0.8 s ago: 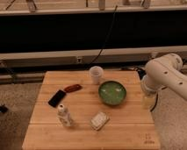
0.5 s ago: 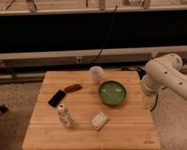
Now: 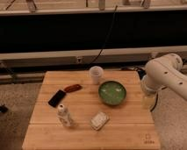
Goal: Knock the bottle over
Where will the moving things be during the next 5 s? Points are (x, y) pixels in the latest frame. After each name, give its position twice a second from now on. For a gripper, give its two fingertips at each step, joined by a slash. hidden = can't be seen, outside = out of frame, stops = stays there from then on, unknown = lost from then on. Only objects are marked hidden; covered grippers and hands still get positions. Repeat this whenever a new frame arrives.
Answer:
robot's right gripper: (144, 108)/(138, 87) (144, 108)/(138, 87) (141, 109)/(135, 88) (135, 109)/(127, 88) (126, 111)/(118, 90) (123, 113)/(113, 92) (115, 116)/(103, 96) (110, 120)/(97, 100) (106, 121)/(94, 104) (98, 120)/(94, 114) (93, 120)/(92, 118)

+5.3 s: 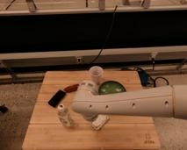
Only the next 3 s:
small white bottle: (65, 116) (65, 116) (64, 116) (63, 116) (61, 116) (52, 116) (44, 116)
robot's right gripper: (90, 121)/(89, 120) (84, 122)/(83, 121) (76, 125)/(74, 123) (70, 126)/(68, 125) (65, 126)/(63, 125) (62, 126)/(60, 125) (58, 124)/(56, 123)

